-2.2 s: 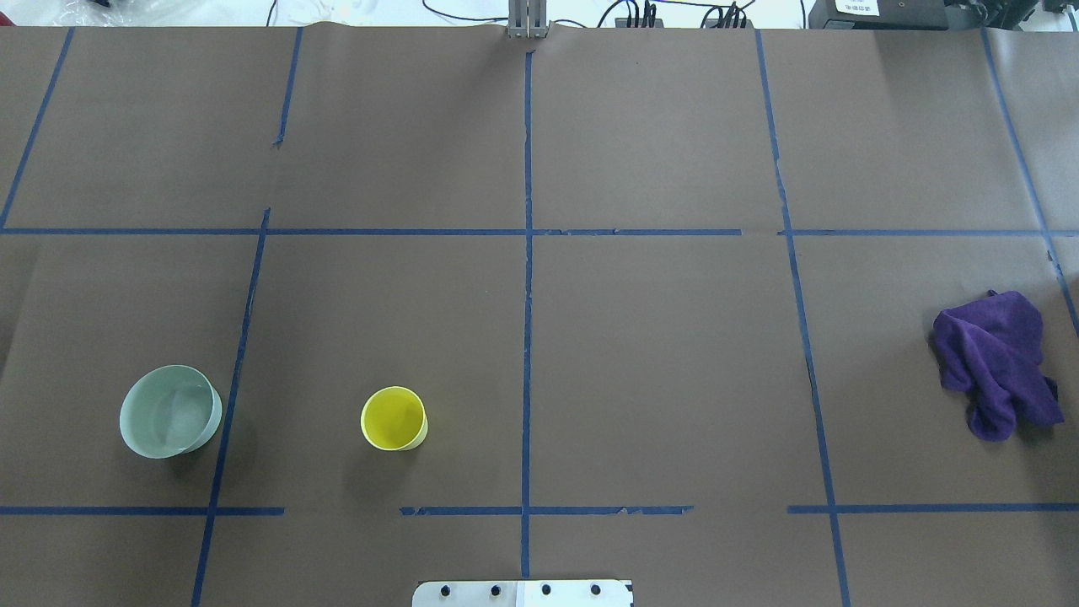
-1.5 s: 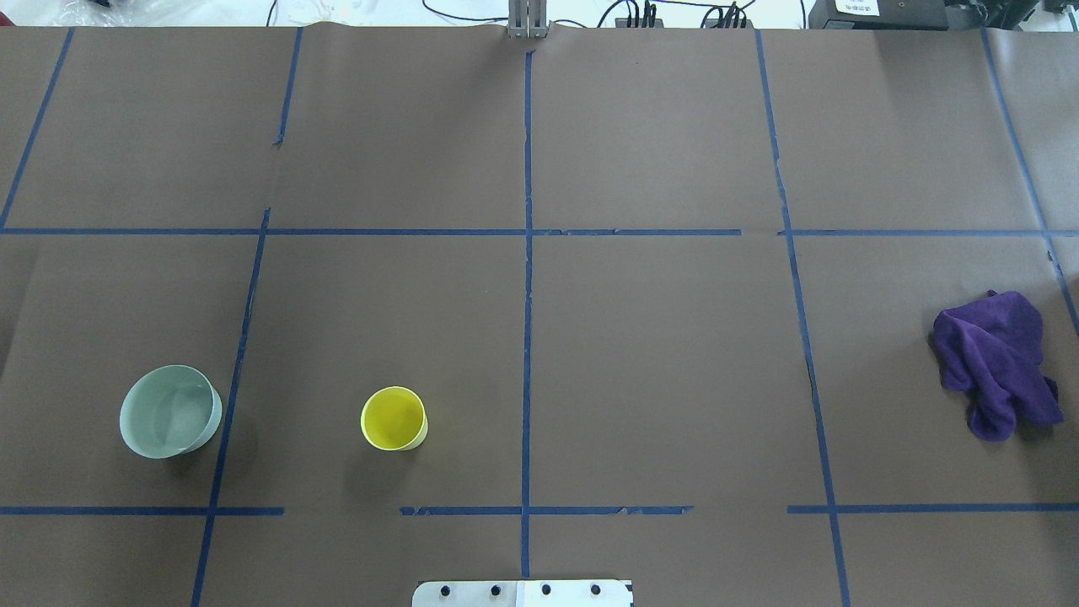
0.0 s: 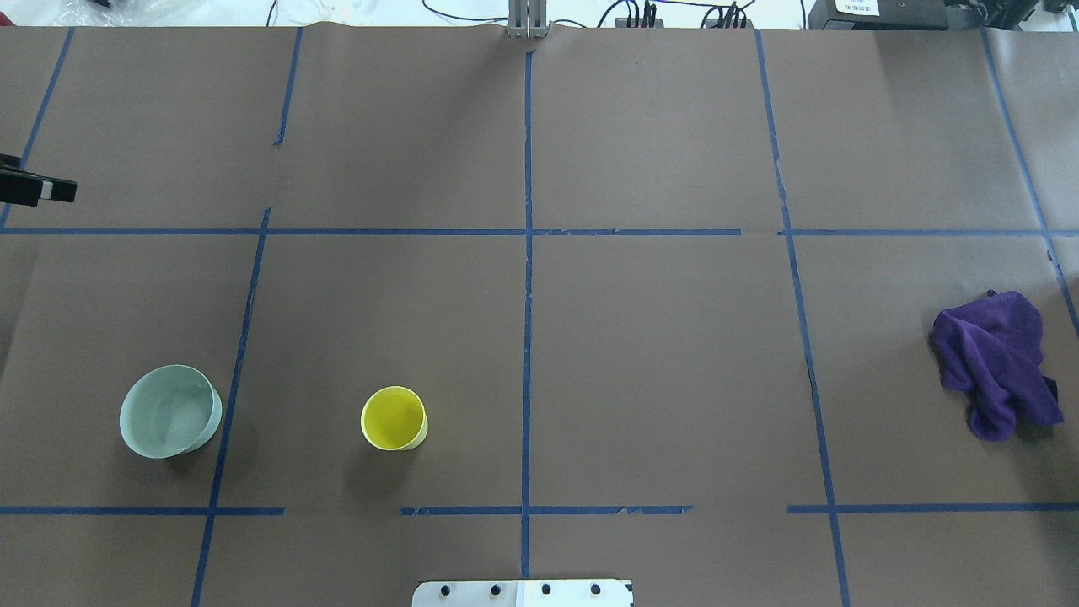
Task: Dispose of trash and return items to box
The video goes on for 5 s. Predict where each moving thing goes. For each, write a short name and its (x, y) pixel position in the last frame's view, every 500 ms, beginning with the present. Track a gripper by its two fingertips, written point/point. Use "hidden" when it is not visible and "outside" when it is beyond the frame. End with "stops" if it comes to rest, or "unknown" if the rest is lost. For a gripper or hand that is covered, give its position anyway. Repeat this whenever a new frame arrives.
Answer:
yellow cup: (394, 418) (394, 418) (394, 418) (394, 418) (394, 418) (408, 406) (351, 347) (178, 266) hidden hidden hidden
left gripper: (76, 191)/(66, 192) (225, 271)/(212, 273) (374, 351)/(358, 353) (413, 383)/(394, 386) (418, 396)/(394, 400) (415, 398)/(401, 401) (341, 342)/(332, 346) (160, 255)/(151, 259) outside outside outside

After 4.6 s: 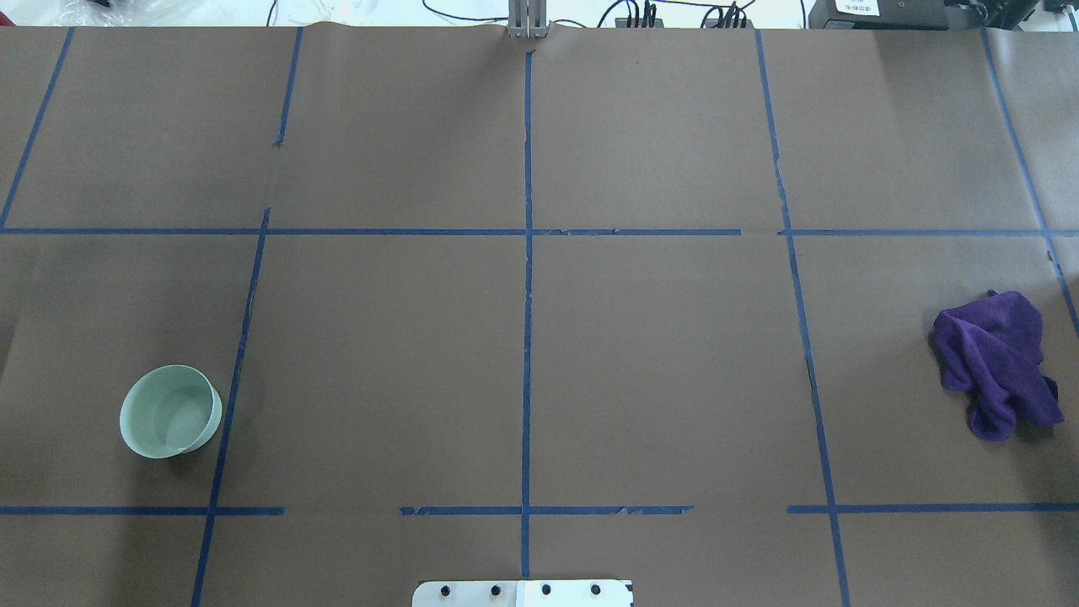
right gripper: outside outside outside outside outside outside outside (1028, 305)/(1045, 303) (977, 334)/(998, 334) (947, 356)/(968, 357) (948, 358)/(958, 361)

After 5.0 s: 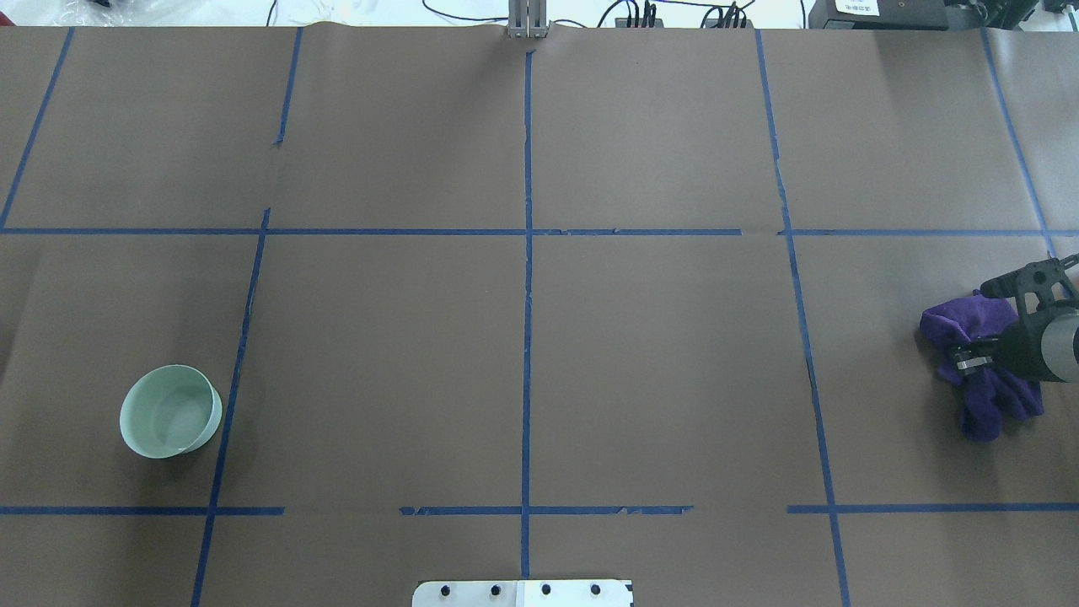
purple cloth: (981, 361) (1011, 336) hidden hidden hidden hidden hidden hidden hidden hidden hidden
pale green bowl: (170, 411) (170, 411) (170, 411) (170, 411) (170, 411) (170, 411) (170, 411) (170, 411) (170, 411) (179, 414) (147, 392)
left gripper: outside outside outside outside outside outside outside (102, 313)/(87, 315) (161, 376)/(144, 379) (165, 390)/(149, 393) (123, 374)/(111, 377)
right gripper: (949, 357)/(958, 361) (1006, 322)/(1015, 327) outside outside outside outside outside outside outside outside outside

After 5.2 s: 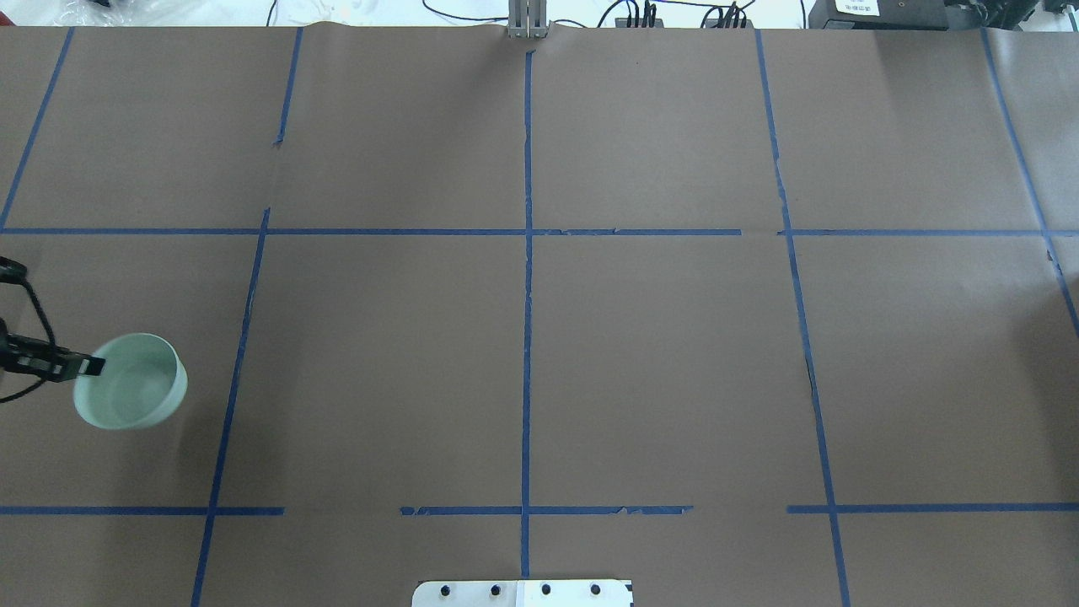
pale green bowl: (130, 381) (3, 337) hidden hidden hidden hidden hidden hidden hidden hidden hidden

